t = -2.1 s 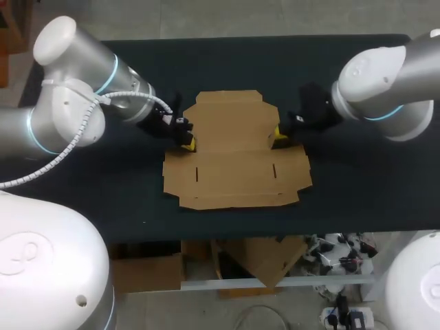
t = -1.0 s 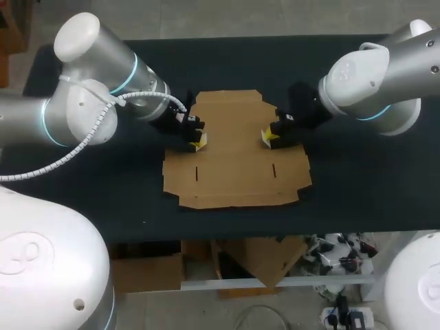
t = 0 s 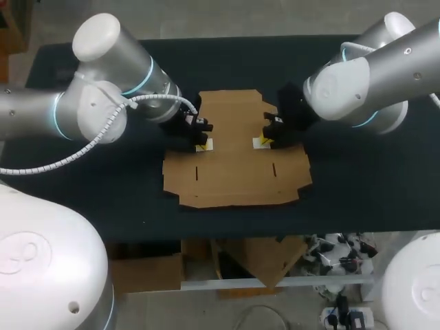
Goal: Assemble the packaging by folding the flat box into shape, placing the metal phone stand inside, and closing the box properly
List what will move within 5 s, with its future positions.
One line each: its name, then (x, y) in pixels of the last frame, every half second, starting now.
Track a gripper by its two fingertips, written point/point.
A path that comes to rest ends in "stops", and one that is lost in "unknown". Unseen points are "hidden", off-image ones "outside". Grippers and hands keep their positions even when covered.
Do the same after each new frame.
left gripper: (207, 148)/(205, 150) (207, 147)/(205, 148) (204, 144)/(202, 146) (195, 141)/(193, 143) (184, 143)/(182, 144) (172, 155)/(170, 156) (163, 174)/(161, 176) (153, 196)/(151, 198) (156, 205)/(154, 207) (161, 210)/(159, 211) (165, 212)/(163, 213)
right gripper: (261, 142)/(262, 144) (262, 141)/(263, 143) (268, 139)/(269, 141) (282, 136)/(284, 138) (298, 137)/(299, 139) (313, 150)/(314, 152) (322, 170)/(323, 172) (326, 189)/(327, 191) (319, 196)/(321, 198) (311, 198)/(312, 200) (305, 199)/(307, 201)

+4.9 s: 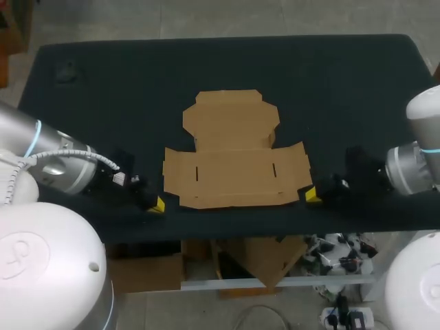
left gripper: (164, 211)/(162, 212) (168, 214)/(166, 215) (173, 217)/(171, 218) (175, 217)/(173, 218) (179, 214)/(177, 216) (181, 213)/(179, 214) (184, 211)/(182, 212) (186, 210)/(184, 211) (187, 209)/(185, 210) (188, 207)/(186, 209) (190, 206)/(188, 208)
right gripper: (306, 199)/(307, 201) (303, 199)/(305, 201) (300, 200)/(302, 202) (298, 201)/(300, 203) (297, 200)/(298, 202) (296, 199)/(298, 201) (295, 198)/(296, 200) (294, 196)/(296, 198) (293, 194)/(295, 196) stops

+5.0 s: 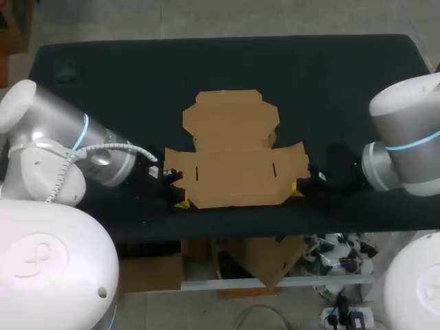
left gripper: (190, 206)/(188, 208) (193, 206)/(191, 208) (197, 207)/(195, 208) (201, 208)/(199, 209) (204, 208)/(202, 209) (207, 206)/(205, 208) (209, 208)/(207, 209) (212, 209)/(210, 210) (209, 204)/(207, 206) (203, 190)/(190, 194) (197, 176)/(174, 183)
right gripper: (291, 194)/(292, 196) (288, 193)/(289, 195) (285, 193)/(286, 195) (280, 194)/(281, 196) (275, 192)/(276, 195) (272, 195)/(273, 197) (269, 197)/(270, 199) (267, 200)/(269, 202) (274, 195)/(276, 197) (287, 182)/(297, 188) (301, 168)/(319, 180)

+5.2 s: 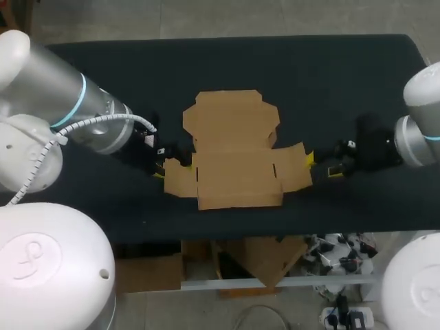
left gripper: (195, 170)/(167, 179) (182, 155)/(150, 165) (180, 153)/(147, 162) (178, 141)/(145, 150) (175, 127)/(144, 137) (173, 116)/(143, 127) (171, 110)/(142, 121) (169, 105)/(141, 117) (167, 103)/(139, 114) stops
right gripper: (306, 163)/(328, 176) (317, 148)/(335, 161) (319, 145)/(336, 159) (320, 130)/(335, 146) (315, 115)/(330, 131) (308, 109)/(321, 125) (300, 107)/(313, 124) (292, 105)/(306, 124) (285, 107)/(297, 124) (280, 108)/(289, 122) (277, 108)/(286, 121)

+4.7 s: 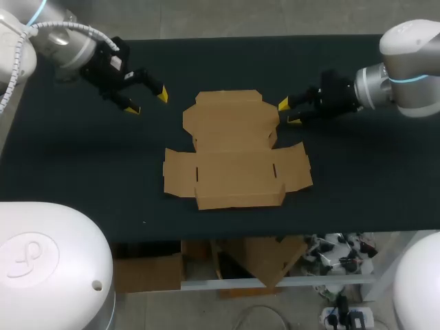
right gripper: (278, 108)/(287, 122) (276, 108)/(285, 121) (274, 108)/(283, 121) (273, 109)/(281, 121) (269, 110)/(278, 121) (265, 110)/(272, 121) (262, 113)/(266, 118) (263, 115)/(265, 117) (264, 115)/(266, 118) (267, 112)/(269, 114) (269, 110)/(271, 112)

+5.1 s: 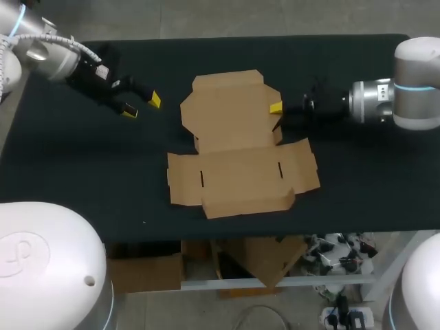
flat brown cardboard box: (239, 147) (238, 144) (237, 140) (235, 135) (234, 130) (232, 126) (230, 123) (227, 121) stops
left gripper: (159, 108)/(135, 118) (159, 108)/(135, 118) (164, 103)/(145, 109) (169, 99)/(155, 101) (175, 96)/(163, 94) (184, 95)/(169, 90) (193, 92)/(175, 87) (203, 93)/(183, 87) (207, 91)/(189, 87) (206, 91)/(196, 89) (206, 91)/(202, 90)
right gripper: (269, 109)/(271, 111) (269, 106)/(270, 108) (269, 101)/(270, 102) (269, 95)/(270, 97) (269, 91)/(270, 92) (269, 87)/(270, 89) (266, 83)/(268, 85) (265, 81)/(266, 83) (262, 80)/(263, 81) stops

